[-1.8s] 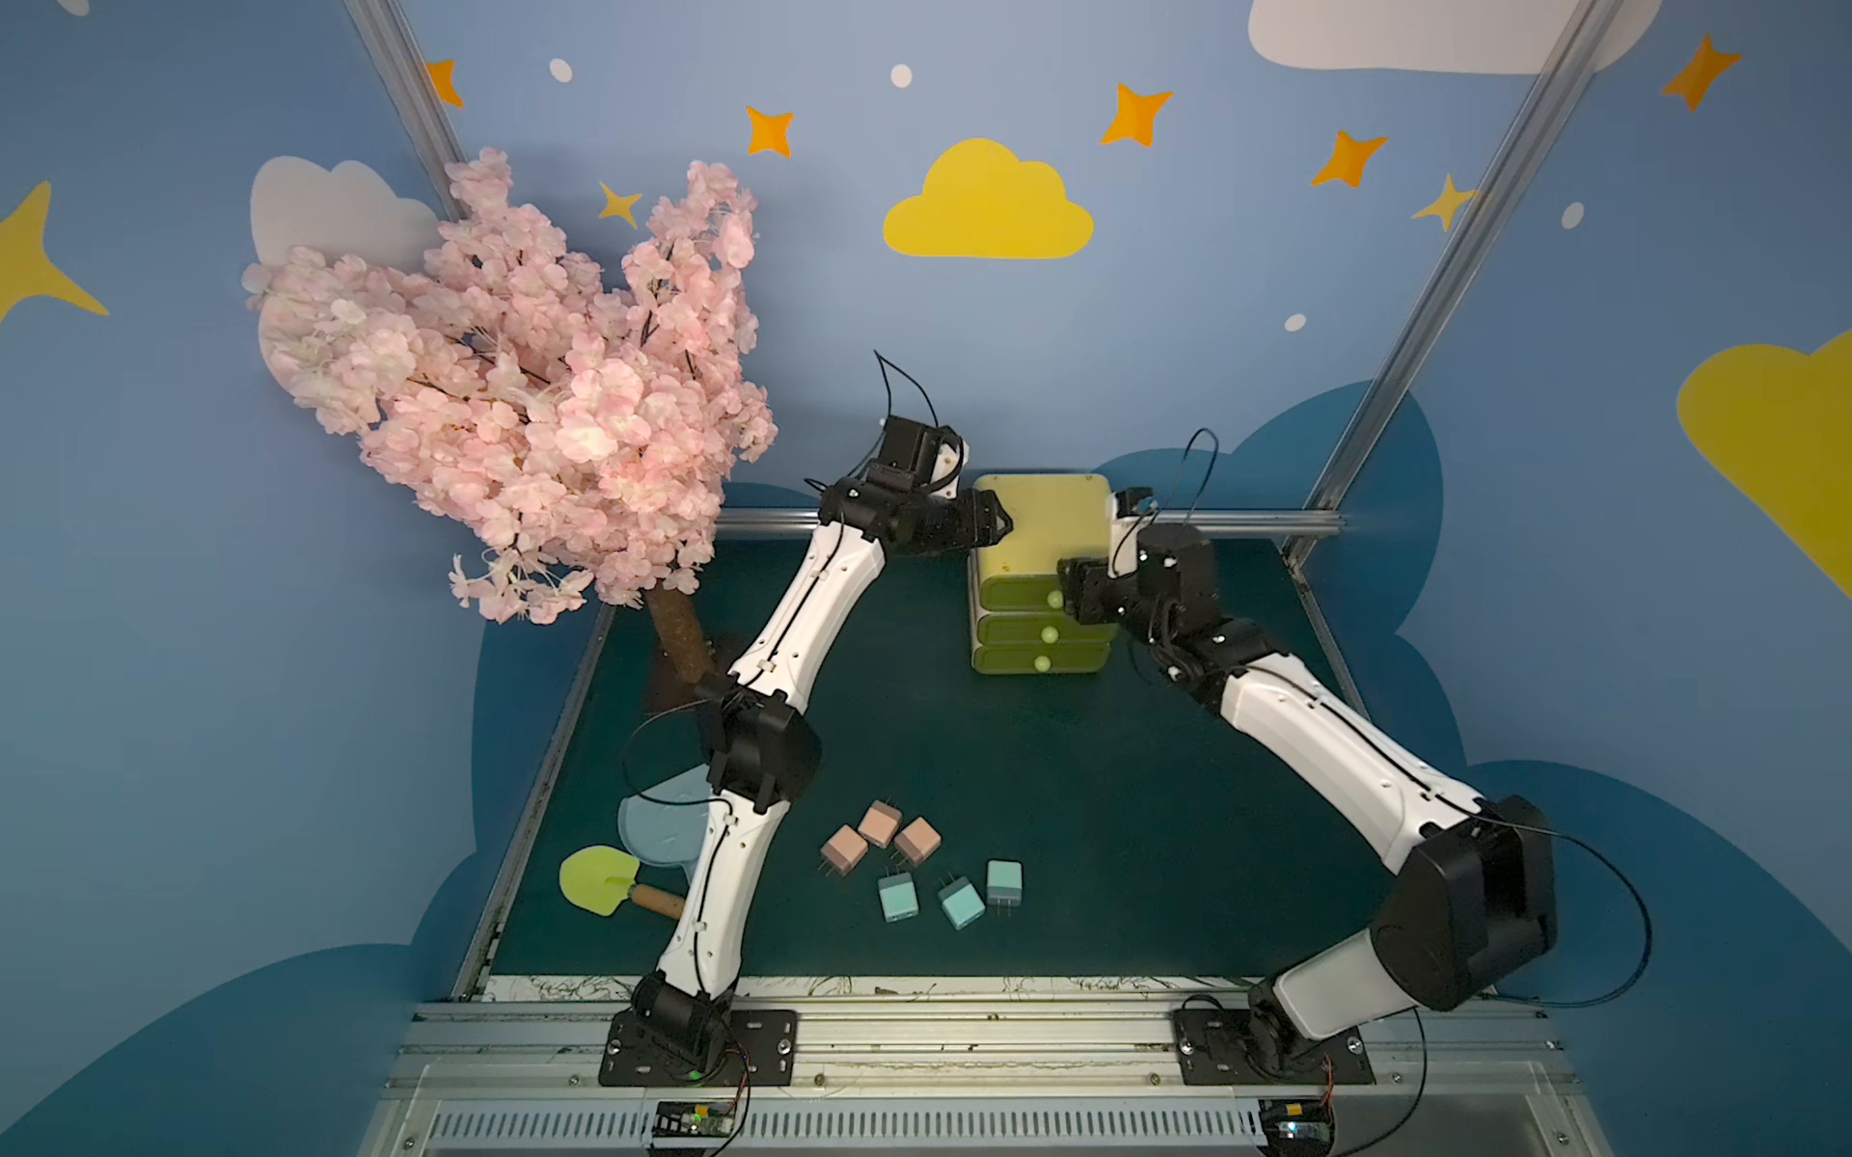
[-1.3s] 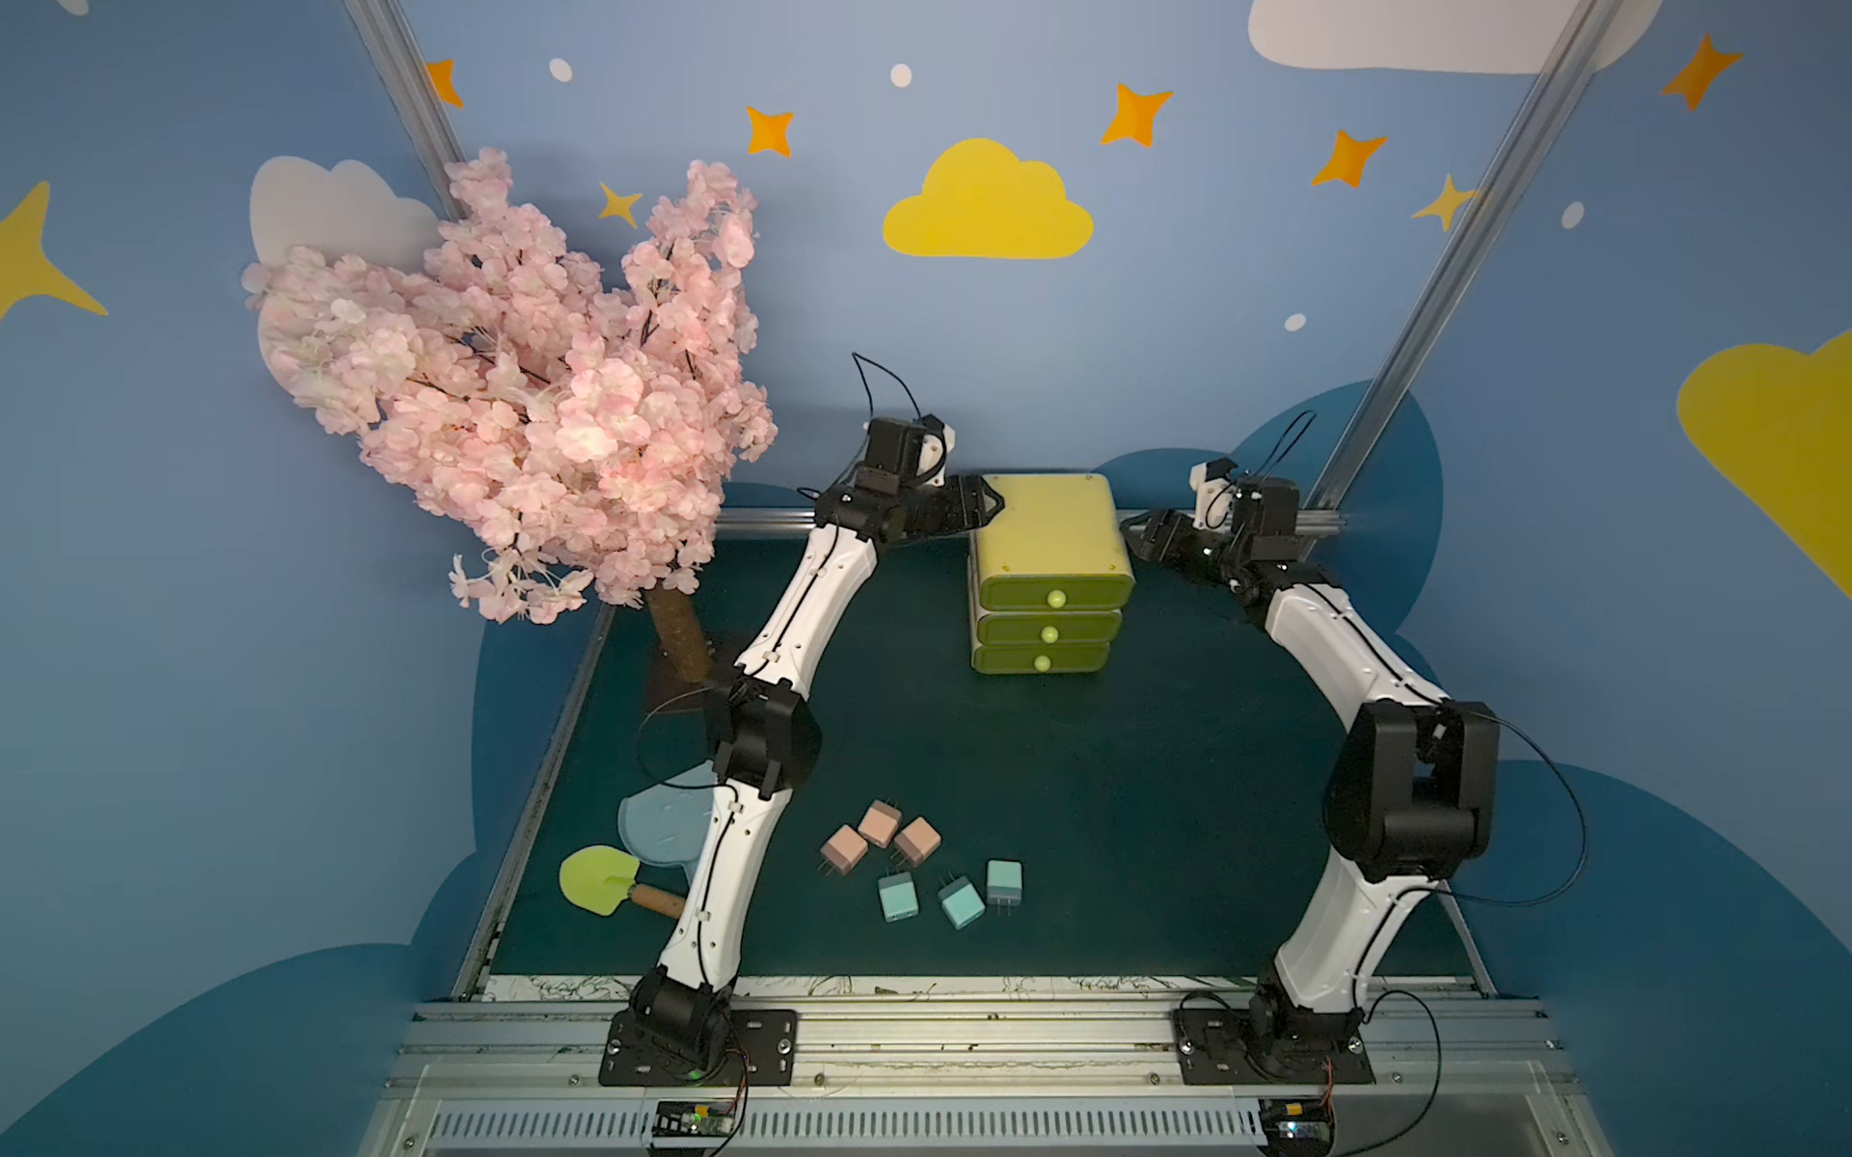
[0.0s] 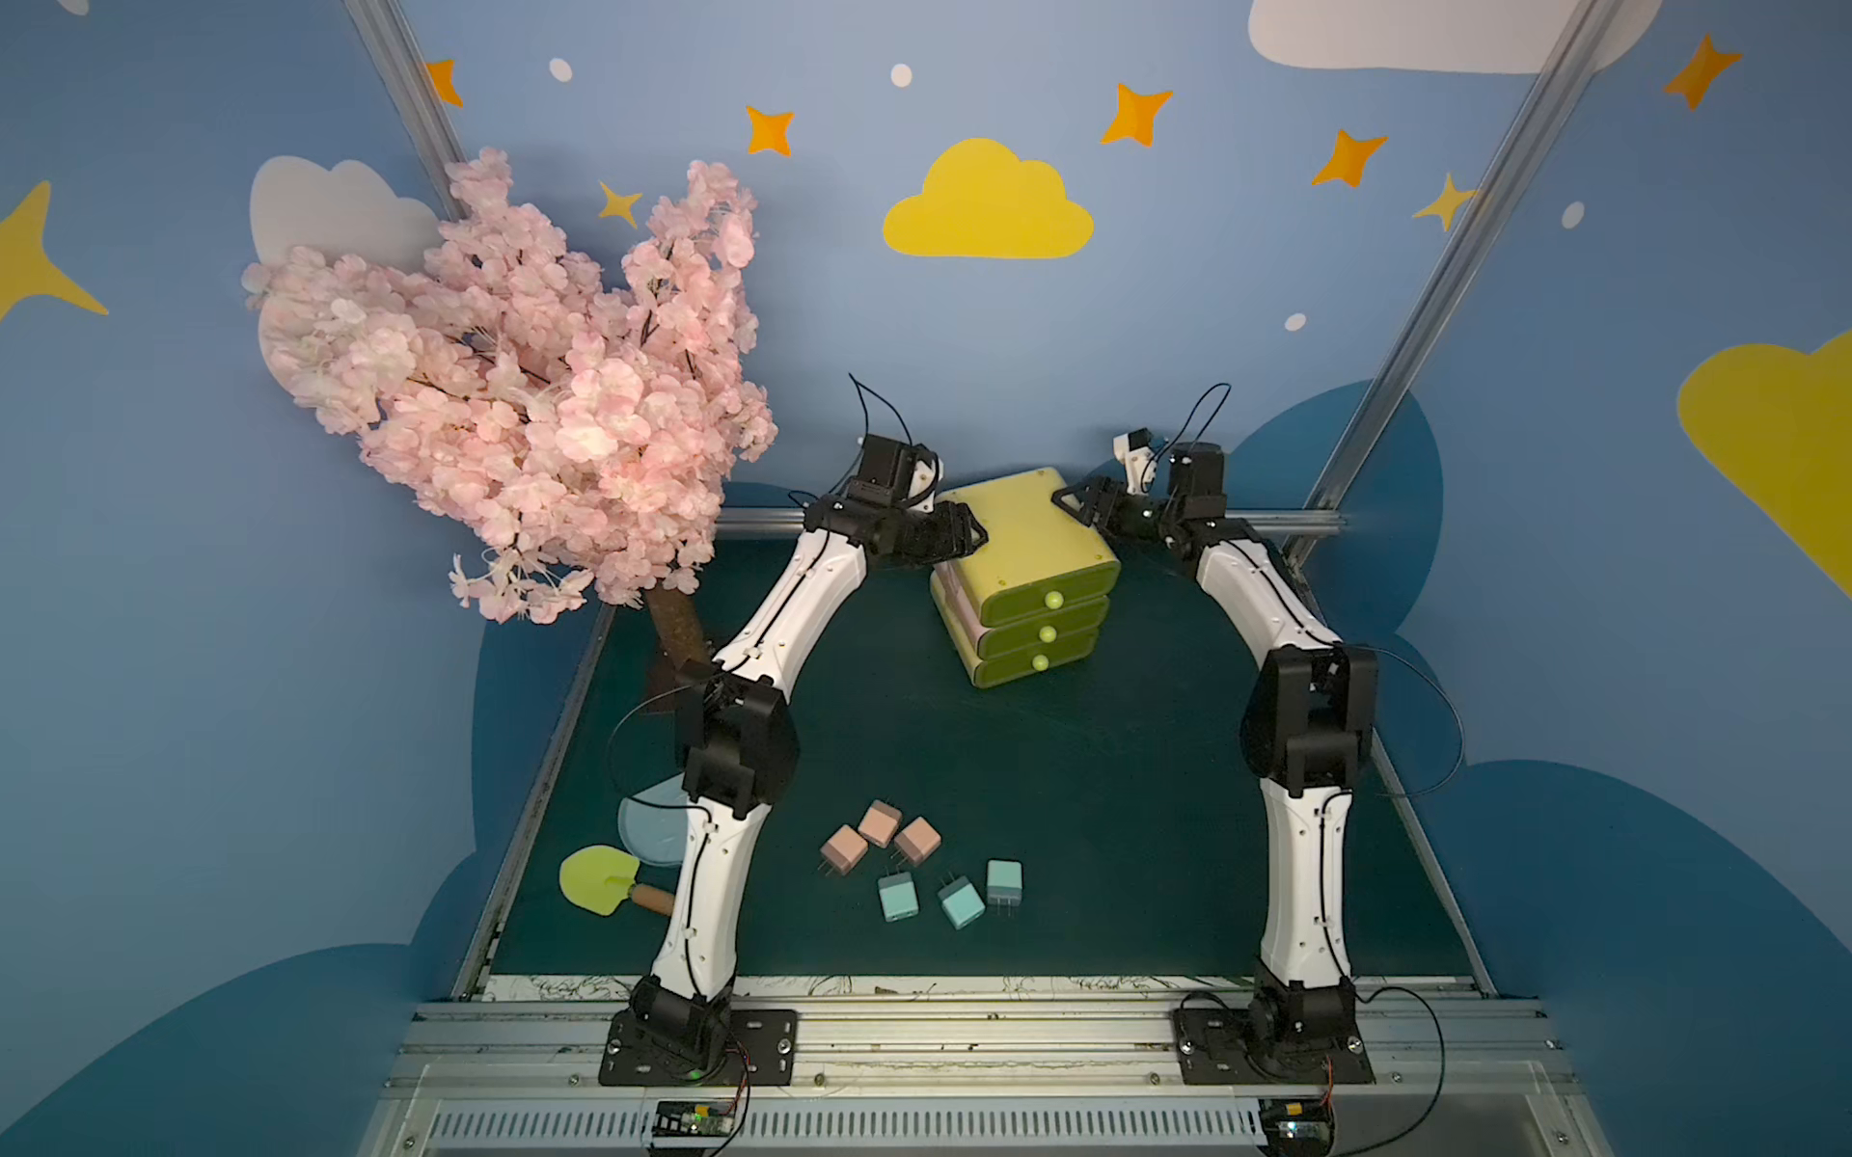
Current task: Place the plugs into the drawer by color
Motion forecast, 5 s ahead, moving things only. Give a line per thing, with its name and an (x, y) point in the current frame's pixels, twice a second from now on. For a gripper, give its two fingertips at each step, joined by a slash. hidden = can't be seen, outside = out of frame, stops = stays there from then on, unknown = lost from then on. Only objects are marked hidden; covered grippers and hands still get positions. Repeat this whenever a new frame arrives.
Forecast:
green drawer with knob: (1027, 593) (1026, 596) (1027, 596) (1027, 596) (1027, 596) (1027, 596) (1028, 599) (1030, 603) (1036, 618) (1050, 651) (1050, 660)
right gripper: (1053, 503)/(1062, 486) (1071, 508)/(1079, 491) (1103, 568)/(1113, 550) (1087, 648)/(1100, 628) (1056, 648)/(1074, 631) (1042, 645)/(1059, 628) (1045, 646)/(1060, 632) (1048, 647)/(1061, 637) (1055, 663)/(1066, 654) (1065, 700)/(1077, 691) (1060, 721)/(1075, 707)

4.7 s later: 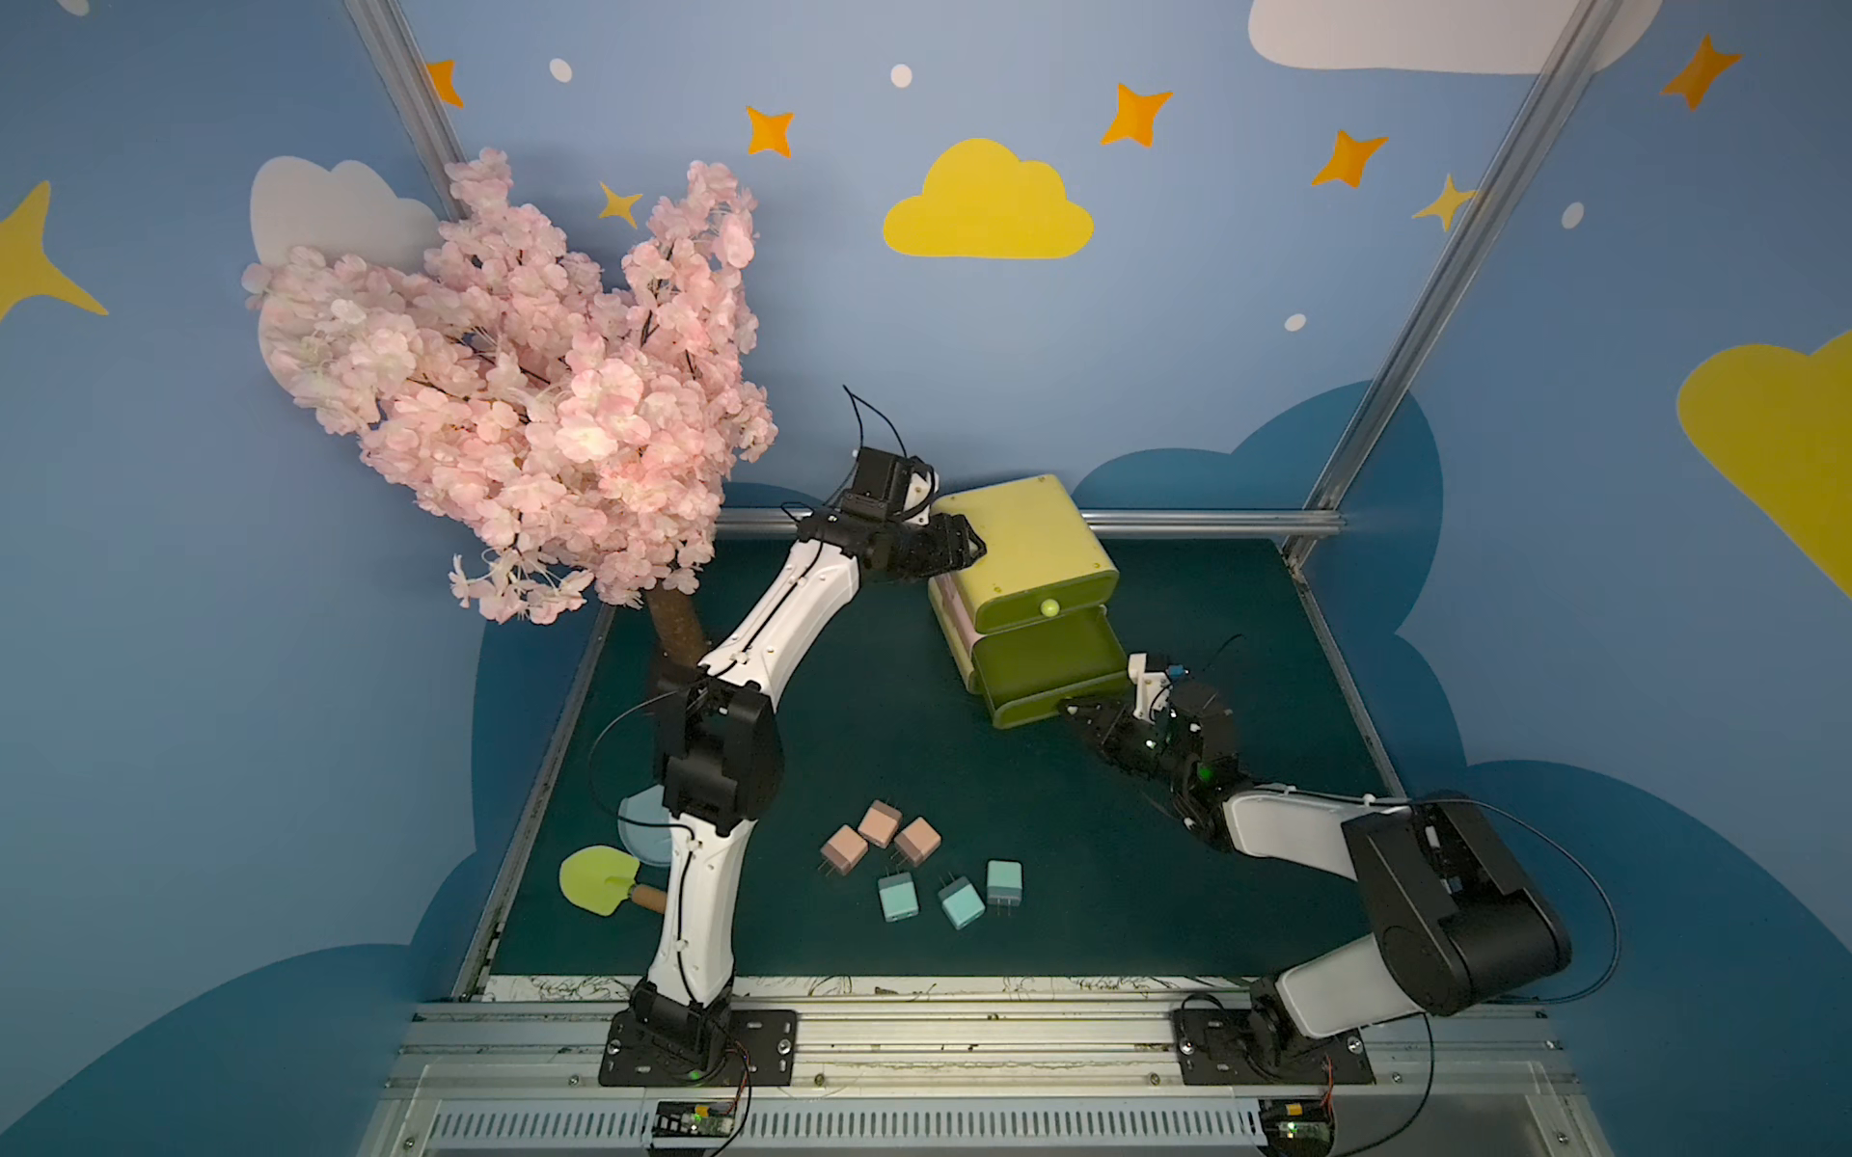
right gripper: (1062, 709)/(1074, 700) (1059, 729)/(1077, 712) (1010, 795)/(1024, 772) (913, 829)/(933, 808) (905, 855)/(928, 829) (906, 853)/(929, 830) (906, 853)/(929, 830) (939, 789)/(958, 766) (985, 717)/(1001, 694) (1009, 686)/(1023, 662) (1010, 690)/(1025, 666)

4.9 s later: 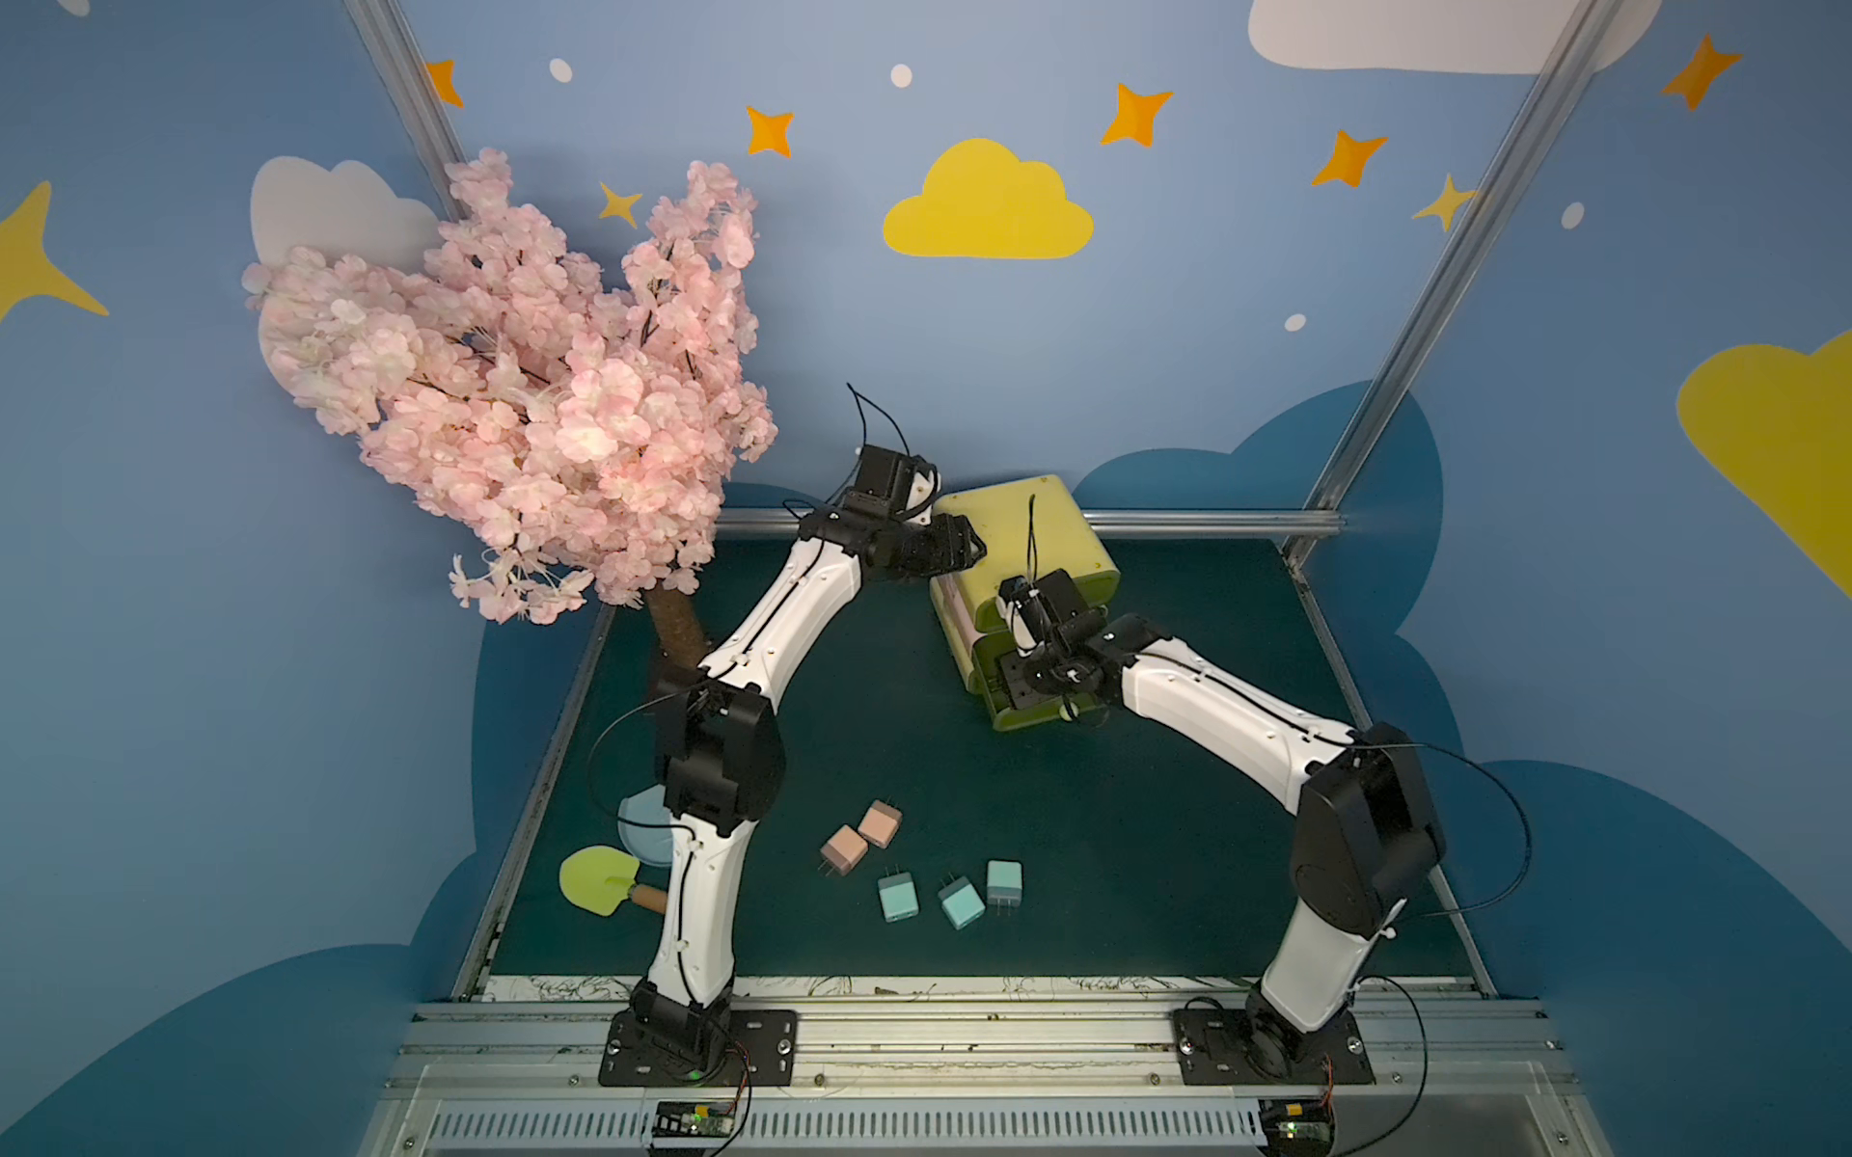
right gripper: (1010, 688)/(1024, 665) (1013, 694)/(1027, 671) (1010, 697)/(1033, 671) (954, 754)/(978, 729) (899, 810)/(922, 787) (875, 834)/(898, 811) (873, 835)/(896, 812) (872, 831)/(895, 810) (875, 809)/(898, 794) stops

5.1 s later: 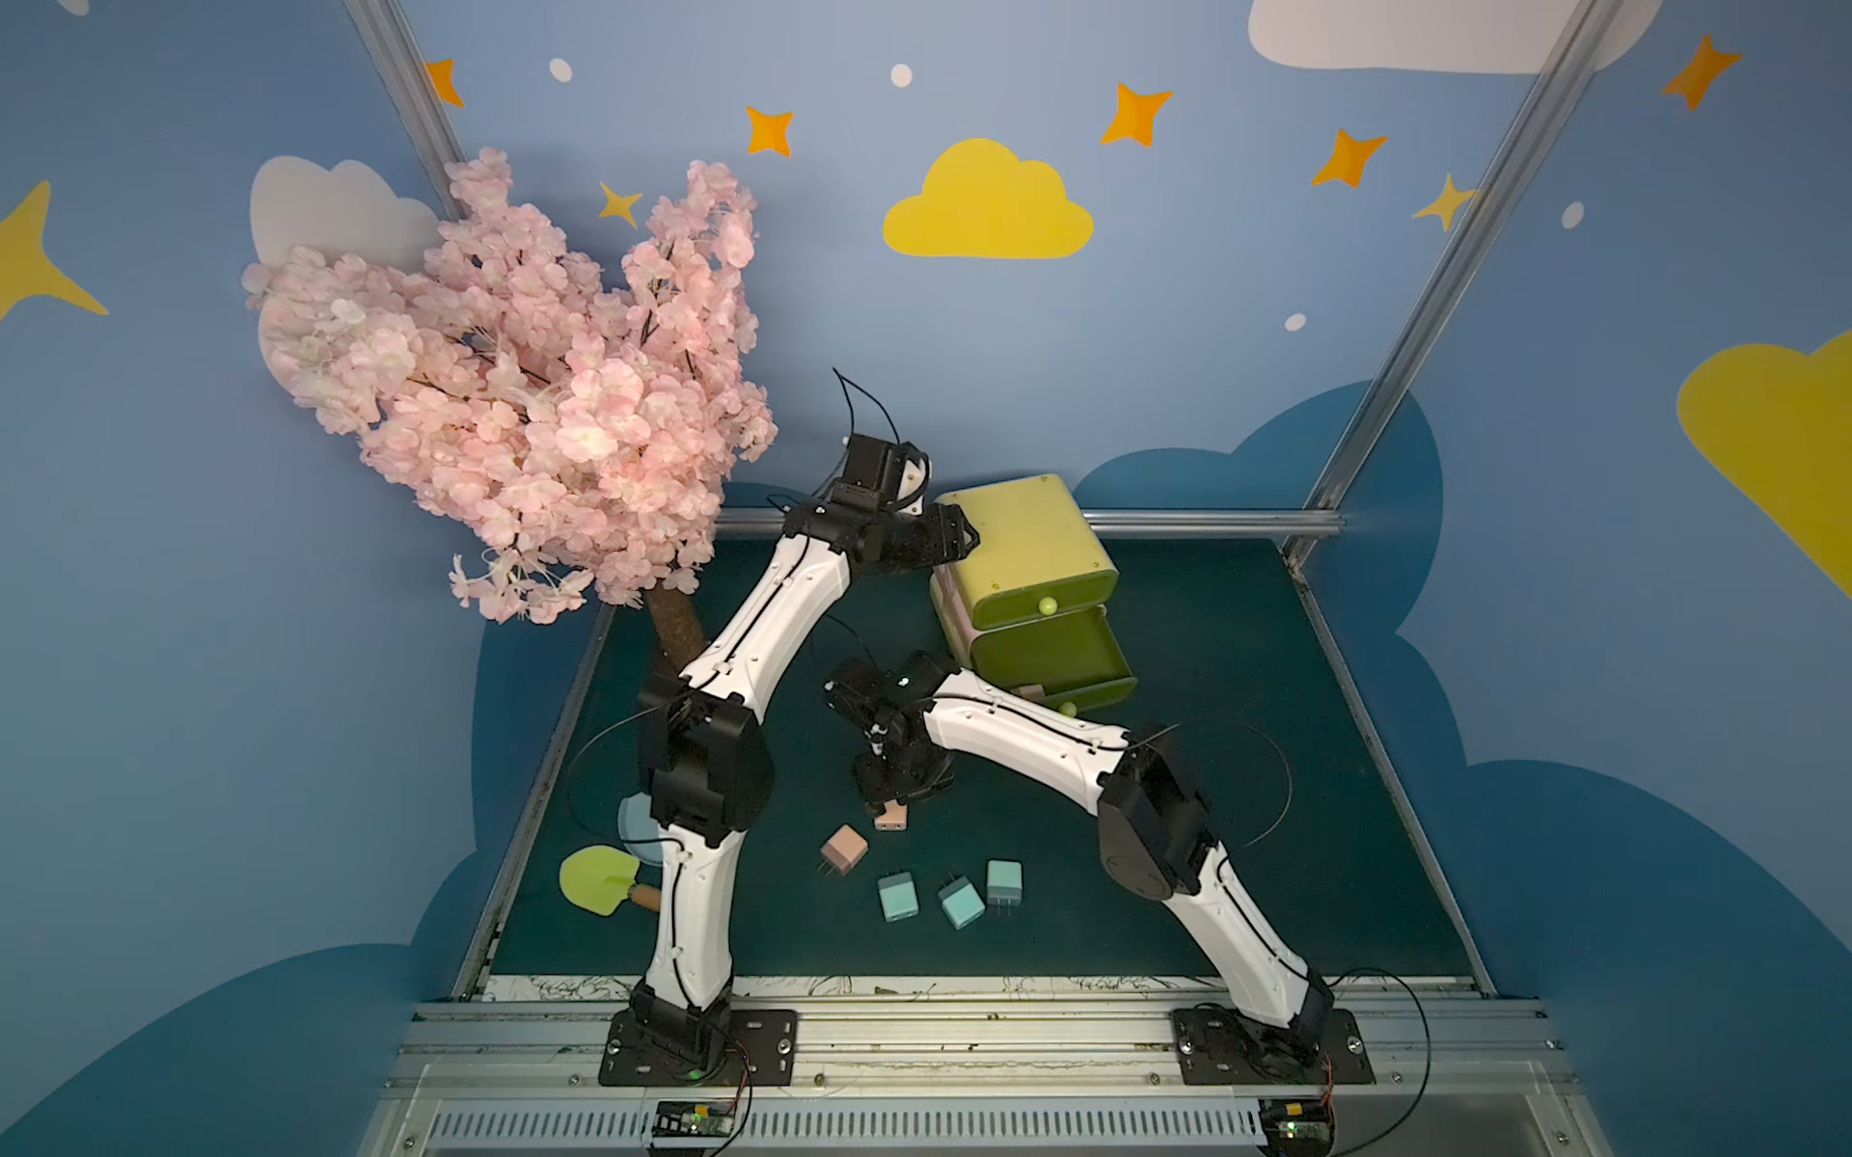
pink plug: (891, 813) (891, 813) (897, 810) hidden hidden hidden hidden hidden (1062, 680) stops
right gripper: (868, 804)/(915, 798) (865, 810)/(920, 801) (880, 813)/(915, 804) (932, 767)/(964, 758) (984, 722)/(1013, 712) (1036, 677)/(1062, 665) (1042, 662)/(1068, 651) (1045, 674)/(1071, 662) stops

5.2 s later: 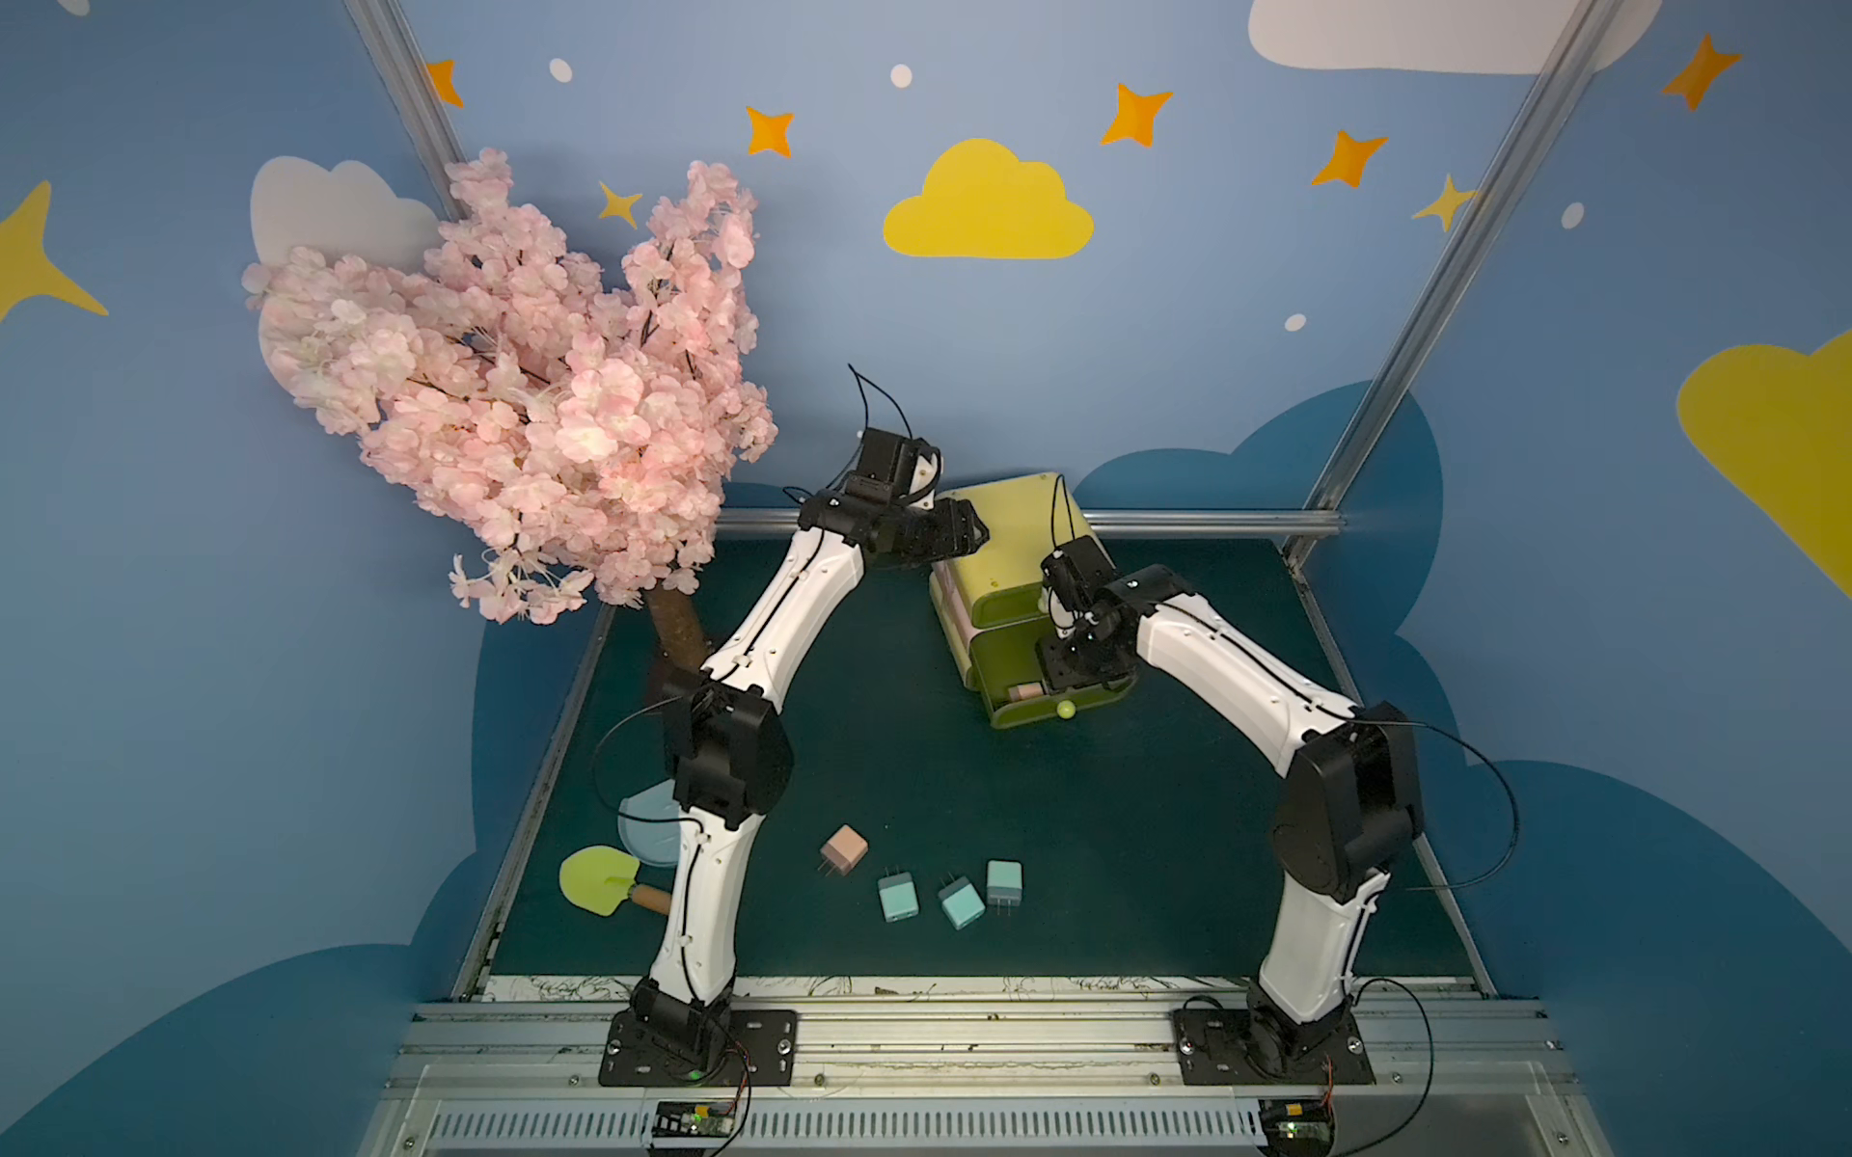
right gripper: (1042, 683)/(1077, 668) (972, 745)/(994, 724) (865, 865)/(891, 838) (837, 864)/(864, 835) (829, 861)/(857, 834) (833, 859)/(857, 839) (964, 764)/(978, 740) (1072, 677)/(1078, 651) stops

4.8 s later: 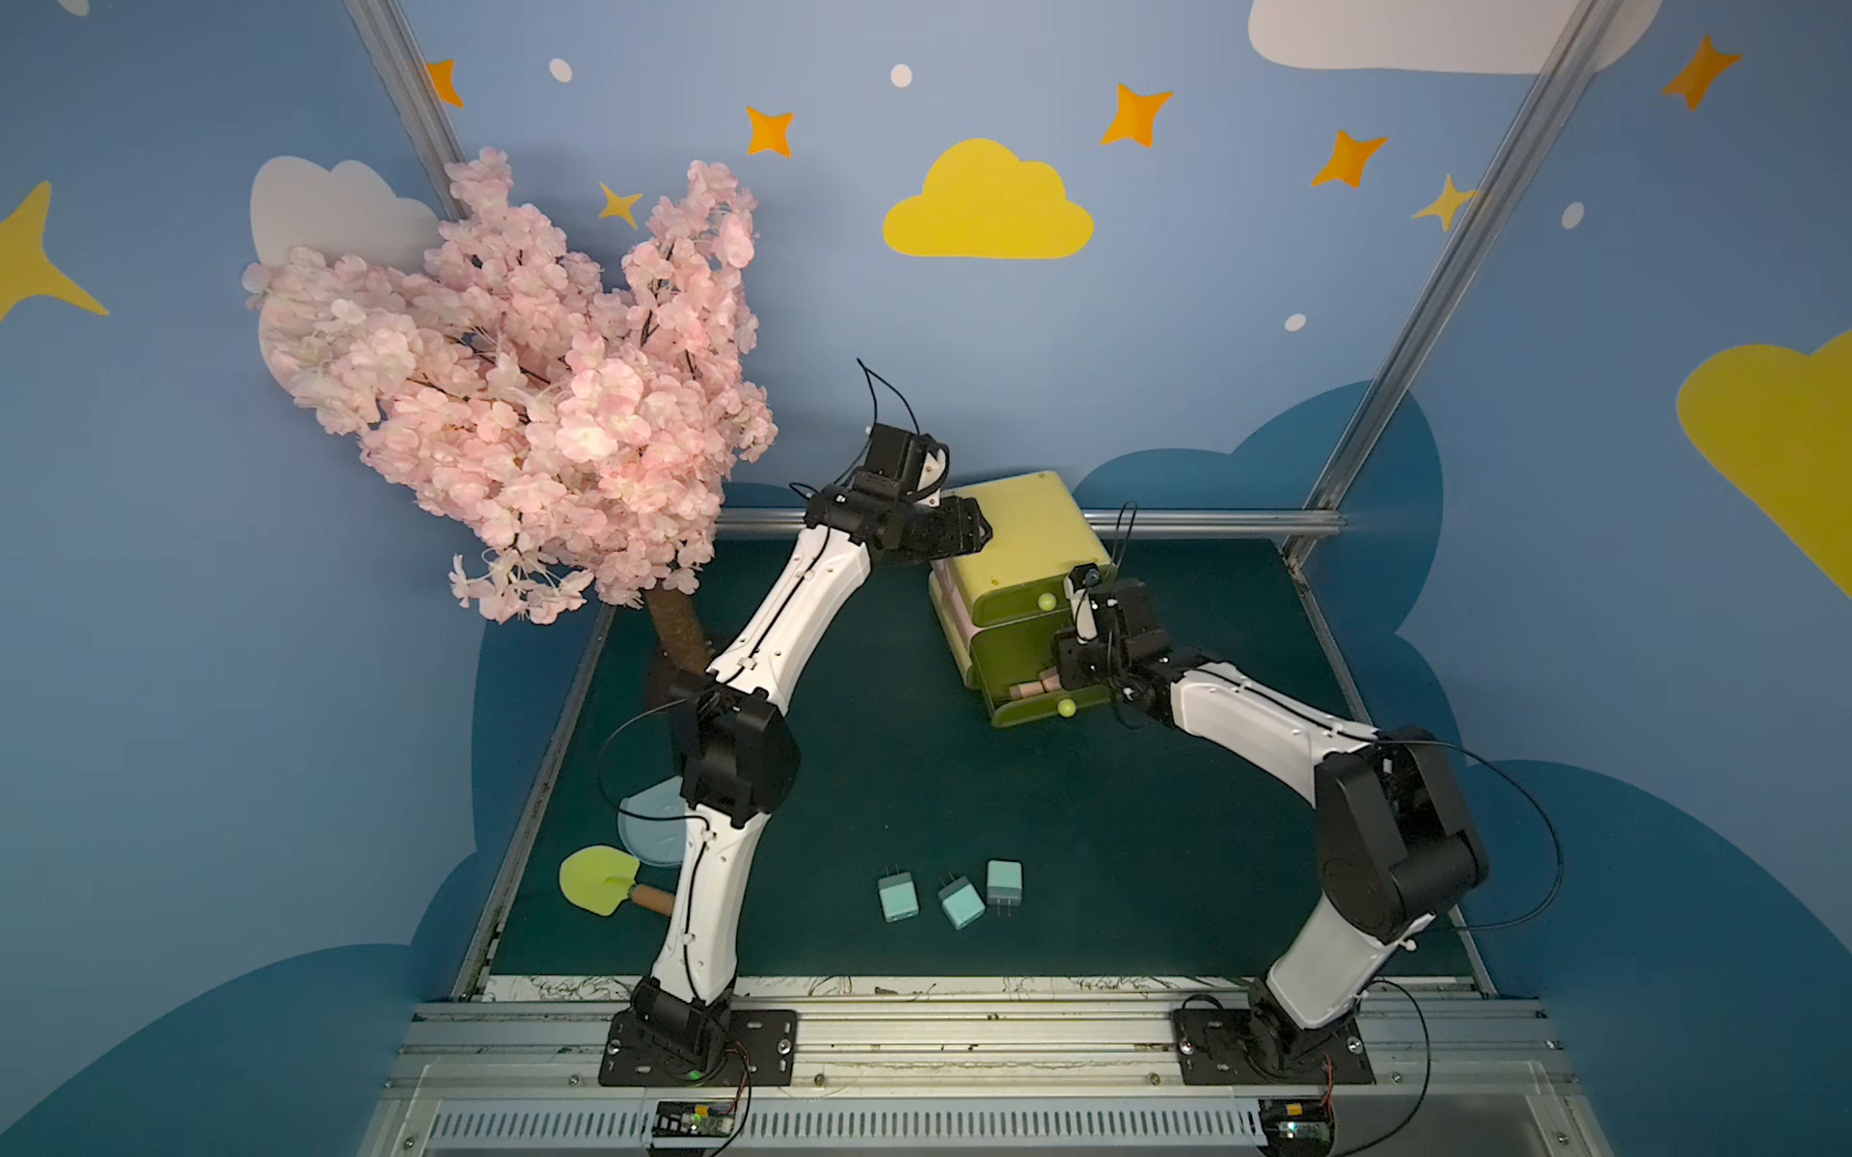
green drawer with knob: (1047, 659) (1047, 659) (1047, 659) (1047, 659) (1045, 655) (1039, 639) (1031, 616) (1023, 597) stops
right gripper: (1059, 674)/(1071, 642) (1077, 672)/(1085, 640) (1086, 708)/(1092, 679) (1074, 752)/(1079, 729) (1062, 731)/(1068, 708) (1048, 709)/(1054, 687) (1035, 682)/(1041, 661) (1028, 660)/(1034, 640) (1055, 673)/(1065, 655) (1053, 677)/(1069, 659) (1037, 672)/(1055, 656)

